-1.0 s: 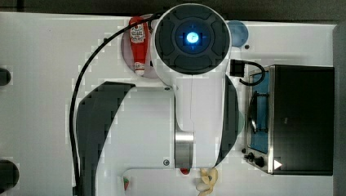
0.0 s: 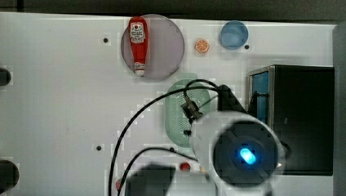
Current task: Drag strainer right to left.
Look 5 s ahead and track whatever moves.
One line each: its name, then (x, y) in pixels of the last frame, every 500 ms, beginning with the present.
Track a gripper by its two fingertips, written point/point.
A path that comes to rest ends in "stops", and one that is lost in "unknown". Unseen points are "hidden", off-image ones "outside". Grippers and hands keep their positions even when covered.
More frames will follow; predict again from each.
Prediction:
green oval strainer: (188, 113) (188, 113) (188, 113) (188, 113) (179, 115) (159, 113) (143, 119) (124, 117) (110, 113) (97, 110) (86, 111)
gripper: (212, 145)/(191, 115) (193, 140)/(183, 115) (187, 131)/(182, 108) (175, 129)/(172, 108) (164, 133)/(161, 112) (142, 129)/(140, 107) (126, 134)/(124, 113) (111, 130)/(111, 109) (94, 122)/(93, 100) (76, 121)/(78, 99) (61, 123)/(62, 102)

